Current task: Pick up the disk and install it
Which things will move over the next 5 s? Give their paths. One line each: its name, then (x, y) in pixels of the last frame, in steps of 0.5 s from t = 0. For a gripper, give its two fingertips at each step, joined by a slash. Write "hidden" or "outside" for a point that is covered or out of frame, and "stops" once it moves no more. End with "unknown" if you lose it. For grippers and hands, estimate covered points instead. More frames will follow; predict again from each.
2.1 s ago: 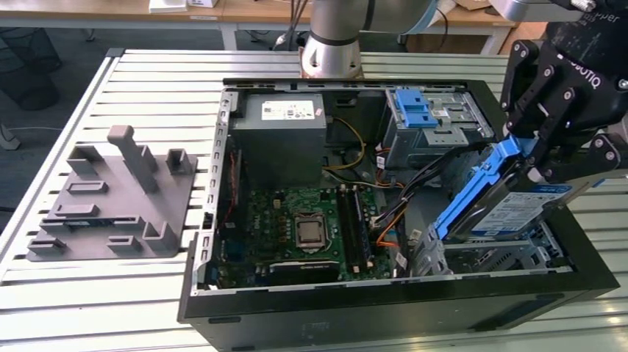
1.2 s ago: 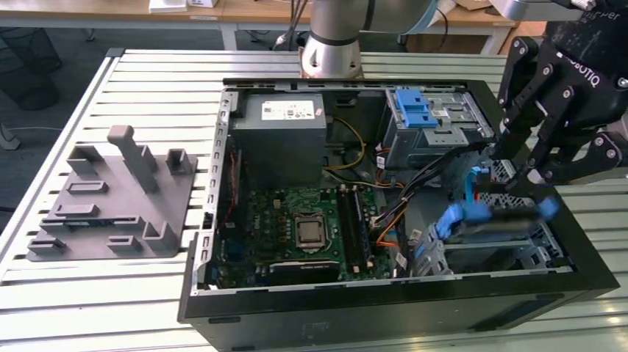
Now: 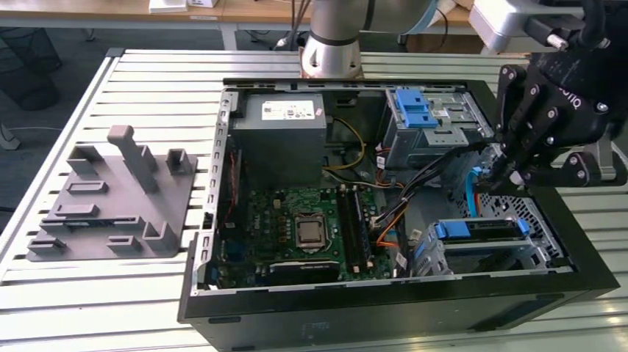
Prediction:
black robot gripper: (483, 179)/(490, 193) (482, 187)/(486, 196) (480, 192)/(483, 198) (479, 194)/(482, 200) (477, 196)/(480, 201) (476, 197)/(479, 203) (477, 199)/(480, 204) (486, 199)/(489, 205) (496, 199)/(498, 205) (501, 197)/(504, 202) (500, 192)/(503, 198)

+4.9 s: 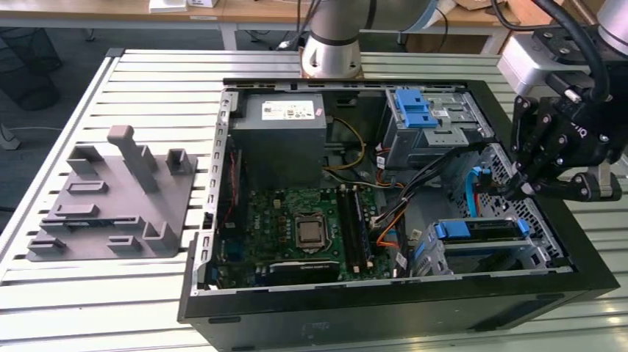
black robot gripper: (500, 193)/(503, 198) (499, 191)/(502, 197) (498, 191)/(501, 196) (498, 190)/(501, 196) (498, 190)/(501, 196) (496, 190)/(499, 196) (490, 187)/(493, 193) (488, 188)/(490, 194) (488, 190)/(491, 196) stops

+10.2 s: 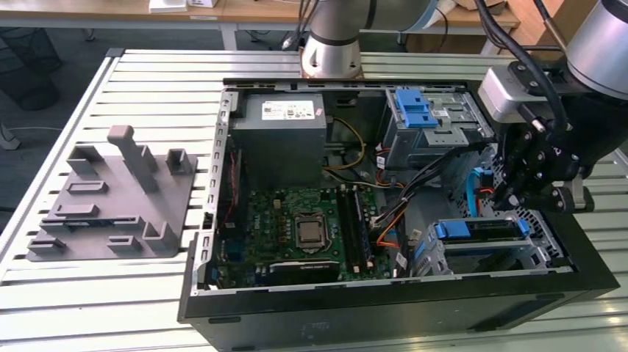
black robot gripper: (492, 203)/(495, 209) (488, 204)/(491, 210) (483, 204)/(486, 210) (483, 204)/(486, 210) (483, 204)/(486, 210) (484, 207)/(487, 213) (485, 211)/(488, 217) (487, 214)/(490, 220) stops

